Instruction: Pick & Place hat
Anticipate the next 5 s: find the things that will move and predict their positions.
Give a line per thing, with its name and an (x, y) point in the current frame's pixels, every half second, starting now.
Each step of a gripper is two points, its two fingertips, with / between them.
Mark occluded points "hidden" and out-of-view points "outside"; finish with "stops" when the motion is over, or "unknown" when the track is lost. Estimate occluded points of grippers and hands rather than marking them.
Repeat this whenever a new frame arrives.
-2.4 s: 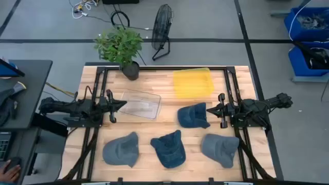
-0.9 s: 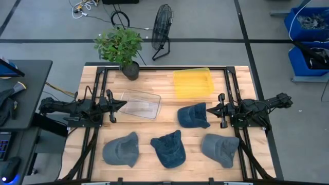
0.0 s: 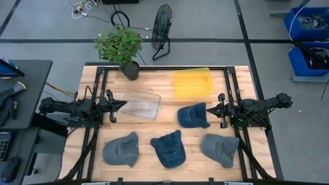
robot's left gripper: (127, 102)/(127, 102) (127, 102)/(127, 102) (127, 102)/(127, 102) (127, 102)/(127, 102) (126, 100)/(126, 100) (117, 93)/(118, 99) (131, 94)/(132, 101) (132, 92)/(134, 98) (133, 95)/(135, 101) (134, 97)/(135, 104) (134, 98)/(135, 104)
robot's right gripper: (207, 111)/(207, 110) (207, 111)/(207, 110) (207, 111)/(207, 110) (207, 111)/(207, 110) (207, 111)/(207, 110) (207, 111)/(207, 110) (207, 111)/(207, 110) (207, 111)/(207, 110) (207, 111)/(207, 110) (207, 108)/(207, 108) (212, 98)/(212, 98)

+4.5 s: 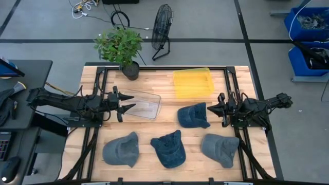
dark blue cap: (193, 116) (193, 116) (193, 116) (193, 116) (191, 117) (189, 118) (186, 118) (189, 106) (198, 78) (192, 77) (186, 81)
robot's left gripper: (134, 97)/(135, 104) (134, 98)/(135, 104) (134, 90)/(136, 97) stops
robot's right gripper: (207, 108)/(207, 108) (212, 98)/(212, 98) (203, 101)/(203, 100) (195, 116)/(195, 111) (192, 111)/(191, 105) (189, 116)/(189, 115) (188, 117)/(188, 117) (193, 98)/(193, 98) (200, 74)/(200, 74) (193, 74)/(193, 74) (188, 79)/(188, 79)

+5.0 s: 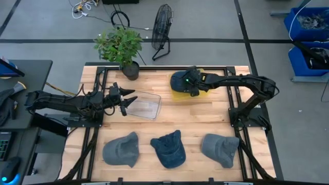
dark blue cap: (186, 81) (187, 82) (187, 87) stops
dark blue cap: (169, 150) (169, 150) (169, 150) (169, 150) (169, 150) (169, 149) (169, 148) (169, 147) (182, 112) (196, 76) (189, 80)
robot's right gripper: (188, 79)/(188, 79) (190, 77)/(190, 77) (186, 86)/(186, 86) (188, 82)/(187, 79) (179, 111)/(179, 108) (177, 144)/(175, 140) (176, 150)/(173, 144) (175, 148)/(174, 147) (185, 125)/(185, 125) (200, 78)/(200, 78) (188, 87)/(188, 86)

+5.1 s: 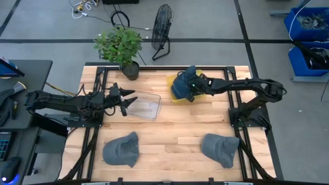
gray cap: (122, 151) (122, 151) (122, 151) (122, 151) (122, 151) (122, 151) (122, 149) (125, 151) (130, 120) (139, 99) (140, 102)
robot's left gripper: (135, 91)/(137, 97) (135, 91)/(137, 97) (135, 92)/(137, 97) (138, 104)/(137, 110) (132, 115)/(132, 119) (128, 133)/(129, 138) (121, 143)/(125, 146) (124, 143)/(124, 144) (127, 112)/(127, 113) (139, 91)/(139, 91) (140, 96)/(140, 96)
robot's right gripper: (190, 87)/(190, 87) (191, 87)/(192, 86) (186, 88)/(188, 85) (175, 107)/(175, 104) (177, 113)/(177, 110) (175, 112)/(175, 110) (172, 112)/(172, 108) stops

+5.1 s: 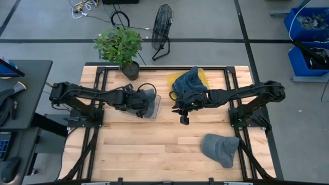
robot's left gripper: (141, 98)/(141, 98) (140, 105)/(140, 105) (141, 102)/(142, 105) (140, 101)/(142, 106) (142, 100)/(144, 105) (151, 95)/(152, 100) (162, 86)/(164, 92) (163, 85)/(164, 90) (163, 86)/(164, 92) (147, 96)/(148, 102) (130, 89)/(133, 95)
robot's right gripper: (172, 111)/(172, 108) (172, 109)/(172, 107) (172, 110)/(173, 107) (178, 114)/(178, 111) (192, 123)/(191, 118) (193, 122)/(189, 117) (180, 123)/(175, 120) (180, 123)/(176, 120) (180, 123)/(176, 120) (175, 116)/(172, 111) (177, 119)/(172, 116)

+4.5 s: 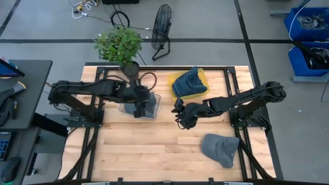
gray cap: (221, 150) (221, 150) (221, 150) (221, 150) (221, 150) (221, 150) (209, 152) (194, 154) (172, 121) (152, 97) (142, 103)
robot's left gripper: (147, 96)/(148, 102) (130, 89)/(133, 95) (134, 97)/(136, 102) (134, 95)/(137, 100) (134, 95)/(137, 100) (134, 95)/(137, 100) (134, 95)/(137, 100) (134, 95)/(137, 100) (134, 95)/(137, 100) (130, 81)/(134, 86) (128, 83)/(131, 88)
robot's right gripper: (175, 116)/(172, 111) (177, 119)/(172, 116) (182, 130)/(182, 123) (182, 129)/(183, 123) (201, 139)/(202, 134) (227, 139)/(227, 132) (226, 144)/(226, 138) (202, 144)/(202, 144) (174, 116)/(174, 116) (160, 82)/(160, 82) (153, 93)/(153, 93)

